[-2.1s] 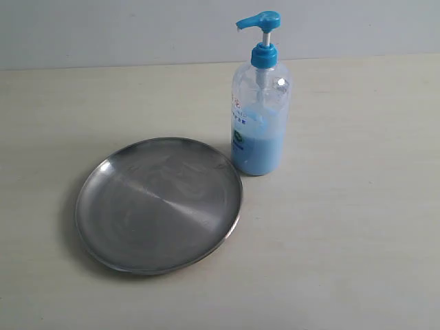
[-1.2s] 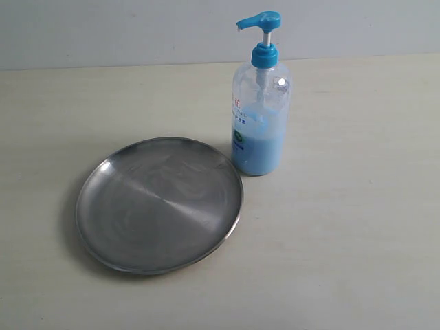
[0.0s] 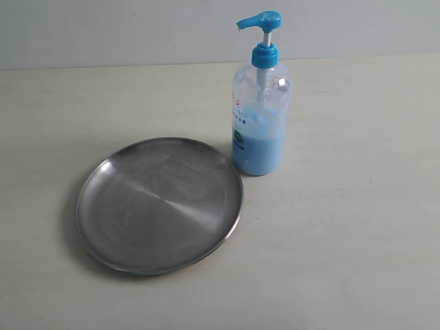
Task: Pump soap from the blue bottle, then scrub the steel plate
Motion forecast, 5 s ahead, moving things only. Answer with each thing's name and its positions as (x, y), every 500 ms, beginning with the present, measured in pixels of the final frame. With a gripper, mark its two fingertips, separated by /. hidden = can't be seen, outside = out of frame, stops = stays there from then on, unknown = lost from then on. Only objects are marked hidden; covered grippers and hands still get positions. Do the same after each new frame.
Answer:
robot's right gripper: outside outside outside outside outside outside outside outside outside (424, 109)/(424, 109) (357, 161)/(357, 161)

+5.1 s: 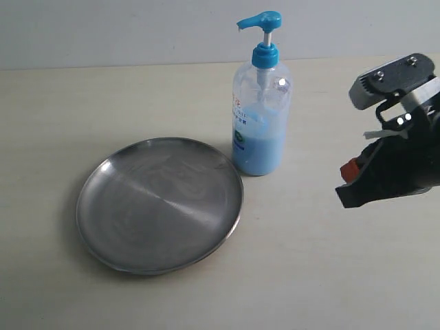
robot's right gripper: (348, 173)/(348, 173) (331, 174)/(331, 174) (331, 137)/(331, 137) (338, 113)/(338, 113) (320, 137)/(321, 137) (304, 146)/(312, 143) (270, 140)/(324, 115) (251, 128)/(305, 105) (242, 113)/(297, 92) (234, 120)/(286, 99) (227, 113)/(277, 97)

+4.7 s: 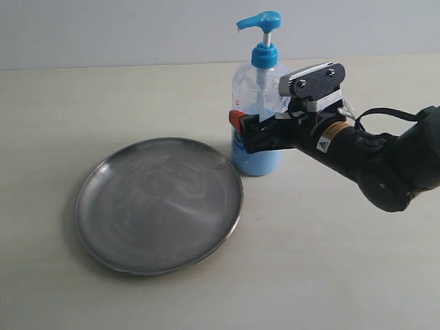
blue soap pump bottle: (261, 108) (265, 105) (265, 106) (261, 109) (257, 112) (252, 115) (249, 116) stops
robot's right gripper: (231, 117)/(281, 99) (226, 108)/(276, 96) (233, 106)/(277, 96) (230, 116)/(273, 97) (226, 124)/(267, 98) (223, 128)/(261, 95) (220, 132)/(256, 96) stops

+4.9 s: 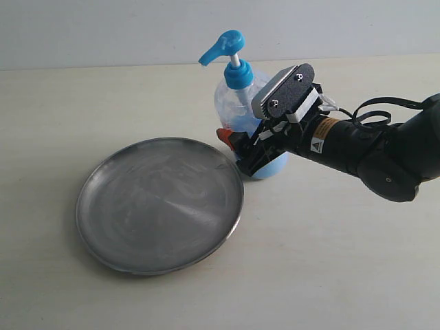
robot's left gripper: outside outside outside outside outside outside outside outside (31, 79)/(32, 79) (104, 35)/(105, 35) (167, 7)/(168, 8)

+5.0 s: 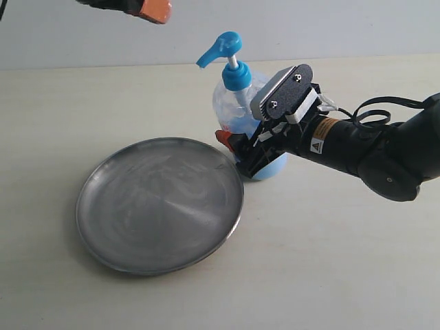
blue soap pump bottle: (247, 118) (247, 118) (247, 118) (247, 118) (248, 118) (248, 118) (249, 118) (251, 117) (253, 117) (258, 113) (264, 109)
robot's left gripper: (167, 7)/(168, 8) outside (226, 26)/(227, 26) (235, 24)/(236, 24) (236, 27)/(237, 27) (239, 34)/(240, 34) (238, 44)/(239, 44) (251, 56)/(252, 56) (252, 50)/(252, 50) outside outside
robot's right gripper: (218, 134)/(254, 97) (218, 134)/(254, 97) (218, 134)/(254, 97) (218, 134)/(254, 97) (218, 134)/(254, 98) (217, 134)/(253, 98) (217, 134)/(252, 99) (220, 131)/(257, 97) (221, 128)/(259, 97) (218, 130)/(255, 96) (231, 116)/(273, 90)

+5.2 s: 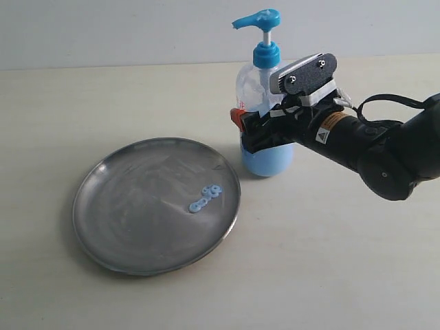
blue soap pump bottle: (266, 107) (272, 105) (274, 104) stops
robot's left gripper: outside (185, 59)/(186, 60) (171, 137)/(172, 137) (166, 157)/(167, 158) (171, 150)/(172, 151) (177, 143)/(178, 143) (180, 139)/(180, 139) (181, 141)/(182, 141) (184, 166)/(185, 167) (193, 193)/(194, 193) (194, 211)/(194, 212)
robot's right gripper: (233, 113)/(276, 90) (239, 106)/(284, 89) (241, 106)/(286, 88) (240, 111)/(285, 91) (237, 108)/(288, 86) (237, 92)/(291, 70) (245, 81)/(303, 57) (267, 77)/(331, 50) (337, 154)/(382, 130) (388, 149)/(391, 147) (399, 106)/(400, 106)

